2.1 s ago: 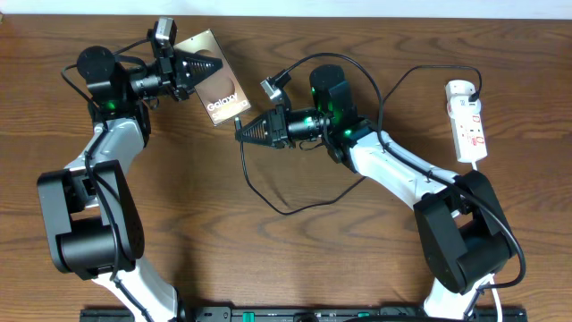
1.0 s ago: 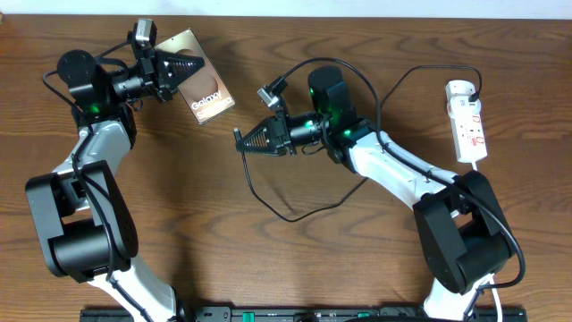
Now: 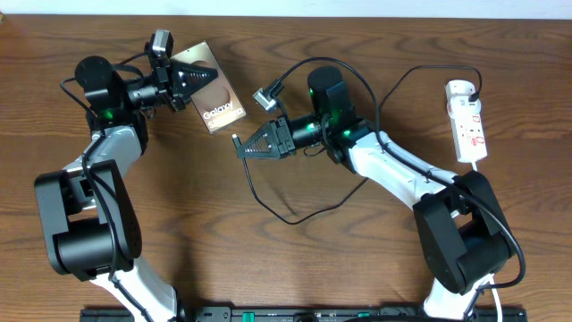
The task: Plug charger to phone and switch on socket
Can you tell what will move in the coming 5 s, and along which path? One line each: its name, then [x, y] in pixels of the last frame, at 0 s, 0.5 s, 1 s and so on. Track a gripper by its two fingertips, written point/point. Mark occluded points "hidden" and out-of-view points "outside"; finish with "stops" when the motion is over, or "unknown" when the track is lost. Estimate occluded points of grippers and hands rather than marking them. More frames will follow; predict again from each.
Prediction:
Galaxy smartphone: [208, 88] [212, 88] [215, 88] [216, 89] [218, 89] [219, 89] [219, 89] [218, 87] [220, 85] stops
robot's left gripper: [216, 74]/[216, 74] [217, 75]/[217, 74] [223, 76]/[223, 75] [223, 76]/[223, 75] [223, 76]/[223, 75] [227, 76]/[227, 76] [227, 76]/[227, 76] [227, 75]/[226, 74] [227, 73]/[227, 73] [231, 73]/[231, 73] [232, 74]/[231, 74]
robot's right gripper: [239, 153]/[239, 153] [240, 151]/[240, 151] [240, 150]/[240, 150] [240, 148]/[240, 148] [242, 146]/[242, 146] [242, 146]/[242, 146] [242, 146]/[242, 146] [241, 143]/[241, 143] [241, 142]/[241, 142] [244, 138]/[244, 138] [244, 136]/[245, 136]

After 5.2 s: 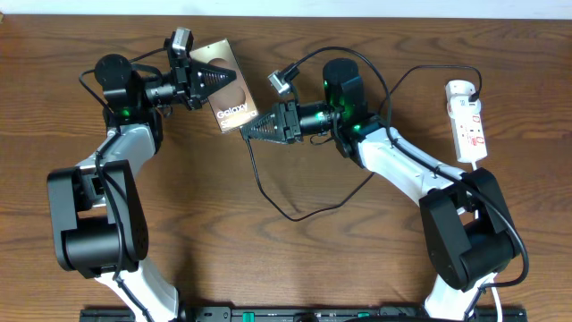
Galaxy smartphone: [224, 86] [213, 85] [197, 82] [191, 82] [191, 82] [186, 79] [185, 84] [189, 104] [193, 127] [195, 146] [195, 157]
black charging cable: [372, 174] [371, 173] [370, 171] [369, 170] [369, 170] [369, 168] [371, 168] [376, 171] [382, 175] [386, 178] [388, 180]
robot's left gripper: [234, 76]/[234, 75] [229, 76]/[229, 75] [206, 72]/[206, 71] [200, 71]/[199, 71] [200, 71]/[199, 71] [192, 70]/[192, 69] [188, 72]/[188, 71] [193, 97]/[193, 96] [196, 123]/[197, 122] [198, 139]/[198, 138] [197, 154]/[197, 153]
robot's right gripper: [244, 130]/[248, 133] [241, 127]/[250, 134] [262, 105]/[271, 114] [280, 104]/[292, 116] [296, 125]/[323, 140] [303, 118]/[334, 130] stops

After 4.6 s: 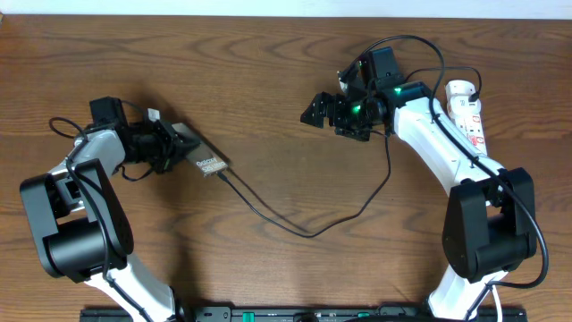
Galaxy smartphone: [196, 149] [195, 159] [196, 165] [197, 165] [199, 165] stops
robot's left gripper: [198, 144]/[198, 143] [196, 155]/[197, 154] [196, 162]/[196, 161] [195, 163]/[197, 161] [194, 168]/[198, 161] [193, 172]/[200, 161] [193, 175]/[201, 161] [193, 177]/[202, 162] [192, 183]/[208, 153] [175, 154]/[194, 127] [166, 141]/[188, 116]
robot's right gripper: [303, 118]/[334, 129] [303, 118]/[334, 129] [303, 118]/[334, 129] [303, 118]/[334, 129] [303, 118]/[334, 129] [303, 118]/[334, 129] [303, 118]/[334, 129] [303, 118]/[334, 129] [303, 118]/[334, 129] [315, 100]/[347, 112] [460, 60]/[493, 91]

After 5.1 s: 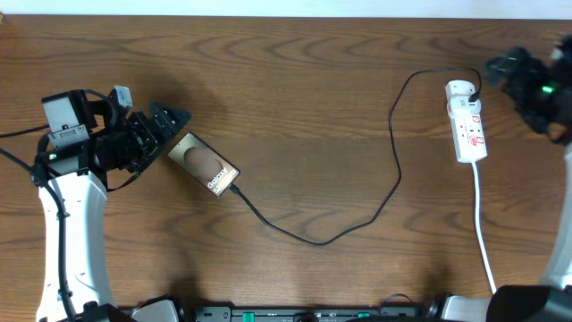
robot's right gripper: [485, 65]/[516, 98] [491, 84]/[512, 112] [483, 84]/[508, 104] [463, 86]/[491, 103] [461, 92]/[488, 111] [456, 98]/[481, 118] [457, 92]/[482, 112] [453, 94]/[478, 115] [449, 91]/[474, 112] [450, 93]/[477, 113] [450, 95]/[478, 115]

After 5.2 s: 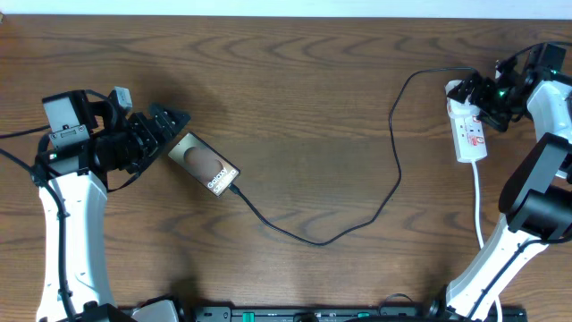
robot's left gripper: [165, 142]/[187, 117] [165, 142]/[187, 117] [165, 142]/[187, 117] [165, 143]/[188, 118] [165, 143]/[188, 118] [165, 143]/[188, 118] [165, 143]/[188, 118] [162, 136]/[185, 111] [153, 120]/[178, 97] stops
robot's right gripper: [450, 94]/[477, 115] [450, 94]/[477, 116] [446, 92]/[473, 114] [446, 92]/[473, 114] [447, 91]/[474, 114] [448, 91]/[474, 114] [461, 76]/[491, 100] [488, 74]/[527, 100] [526, 60]/outside stops

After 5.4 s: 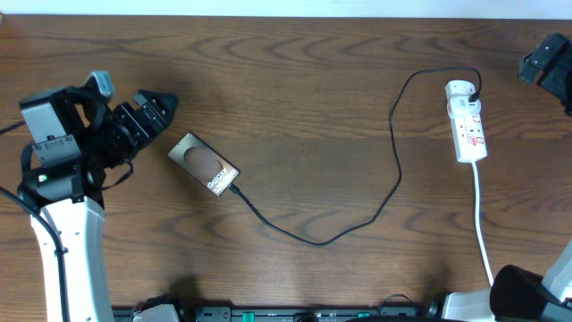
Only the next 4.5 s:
robot's left gripper: [151, 126]/[176, 102] [138, 151]/[180, 133] [121, 159]/[163, 148] [123, 176]/[162, 165] [137, 191]/[173, 176] [144, 187]/[187, 181] stops
robot's right gripper: [526, 60]/outside [525, 61]/outside [526, 61]/outside [526, 61]/outside [526, 61]/outside [526, 61]/outside [526, 61]/outside [526, 61]/outside [526, 61]/outside [512, 18]/outside

